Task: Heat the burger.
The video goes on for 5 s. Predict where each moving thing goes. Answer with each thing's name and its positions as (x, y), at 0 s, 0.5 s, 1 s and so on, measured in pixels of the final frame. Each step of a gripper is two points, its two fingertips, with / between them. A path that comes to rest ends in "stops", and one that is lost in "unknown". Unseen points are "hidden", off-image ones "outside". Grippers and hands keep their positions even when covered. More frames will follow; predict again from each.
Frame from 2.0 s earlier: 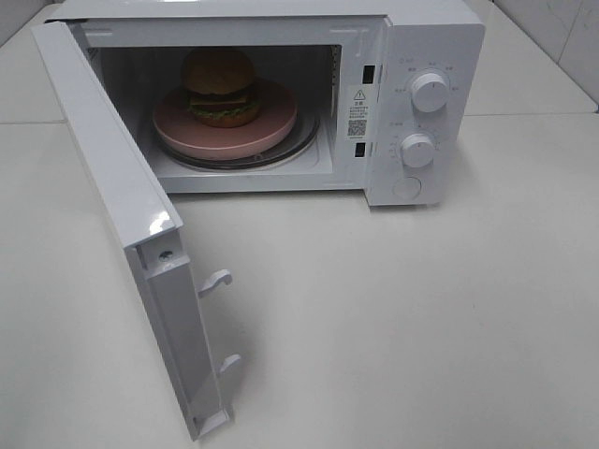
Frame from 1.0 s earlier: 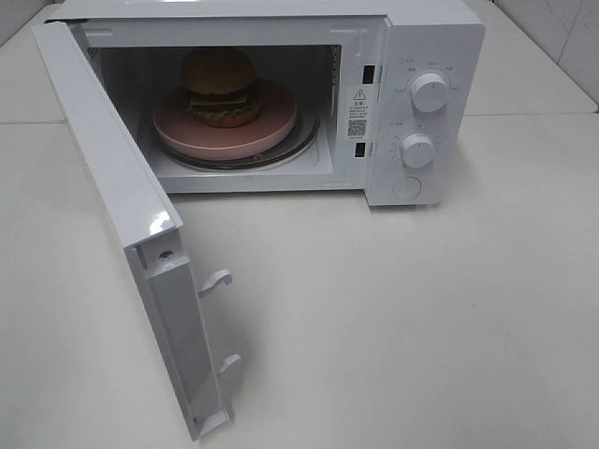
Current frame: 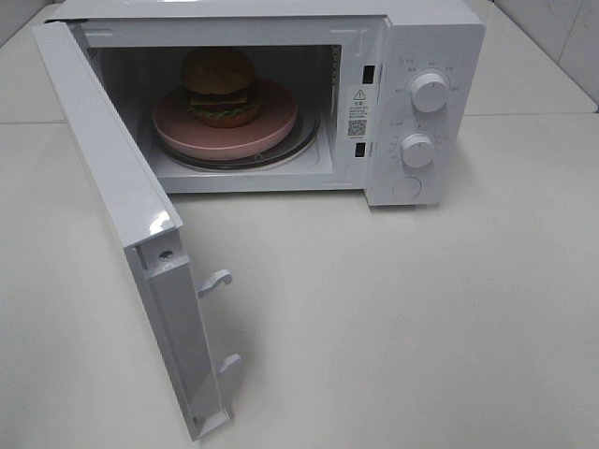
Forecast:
white microwave door: (131, 215) (131, 215) (131, 215) (131, 215) (131, 215) (131, 215) (131, 215) (132, 215) (150, 209) (176, 195) (198, 178)
left gripper: outside outside outside outside outside outside (48, 162)/(52, 171) (69, 156)/(75, 166) (85, 154)/(90, 164) (101, 148)/(106, 157) (121, 139)/(127, 148)

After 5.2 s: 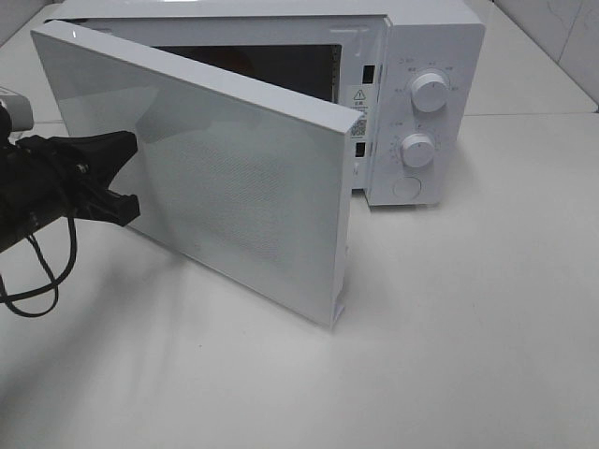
white microwave door: (207, 171) (216, 152) (222, 135) (223, 123) (223, 119) (223, 117) stops
left gripper: (129, 136)/(135, 144) (137, 126)/(142, 134) (156, 114)/(161, 122) (190, 101)/(196, 108) (227, 91)/(233, 98) (266, 80)/(272, 86) (301, 66)/(307, 71) (307, 67)/(313, 72) (309, 79)/(317, 84) (288, 132)/(299, 139) (210, 181)/(224, 190)

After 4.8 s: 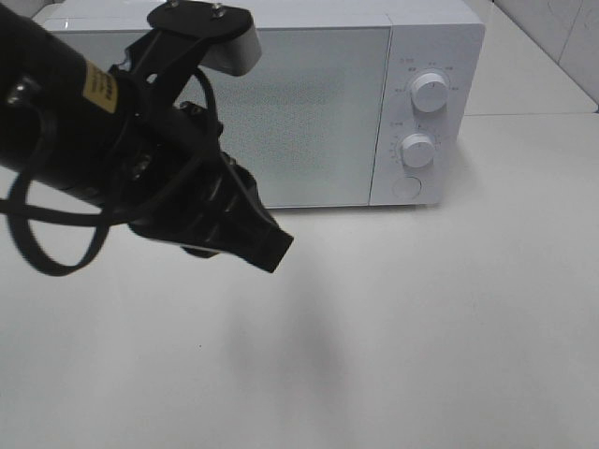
left gripper: (238, 174)/(250, 183) (168, 193)/(186, 201) outside outside outside outside outside outside outside outside outside

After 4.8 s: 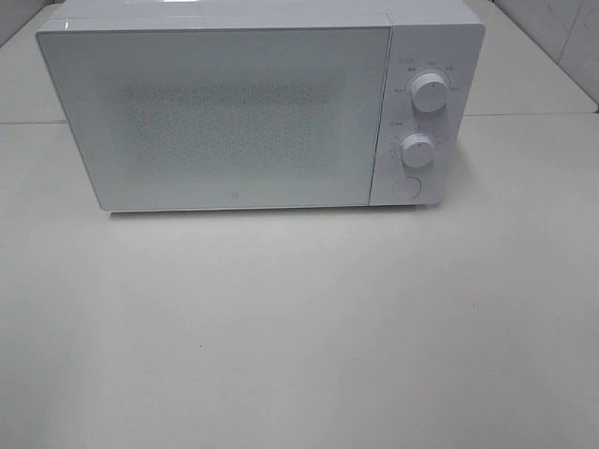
right gripper: outside outside outside outside outside outside (501, 130)/(581, 119) (443, 169)/(516, 161) (411, 161)/(479, 157) (397, 154)/(463, 151) (386, 148)/(451, 147)

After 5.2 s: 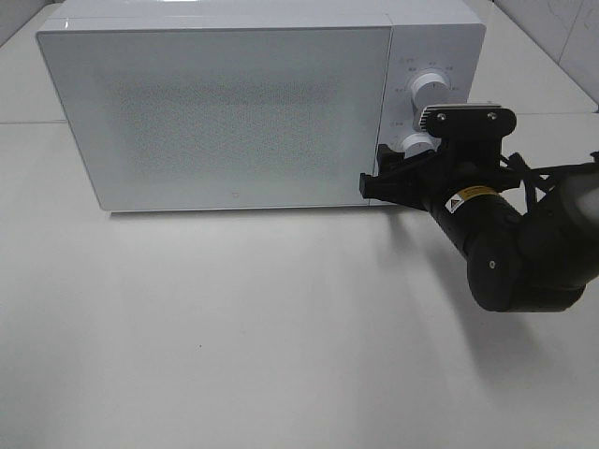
right gripper: (383, 149)/(447, 147) (385, 148)/(447, 147) (395, 146)/(439, 146) (401, 146)/(434, 147) (404, 138)/(430, 159) (414, 134)/(416, 166) (419, 133)/(409, 167) (421, 132)/(406, 168) (426, 132)/(406, 174) (433, 132)/(408, 185) (442, 134)/(420, 196)

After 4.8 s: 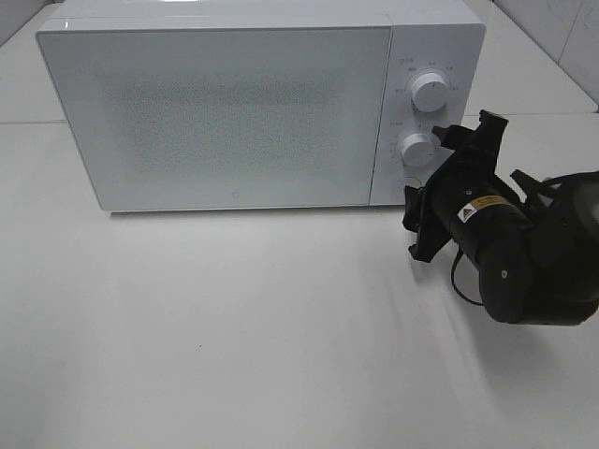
right gripper: (438, 132)/(409, 191) (447, 137)/(436, 203) (442, 163)/(467, 178) (462, 190)/(500, 168) (504, 212)/(531, 179) (530, 224)/(550, 185) outside outside outside outside outside

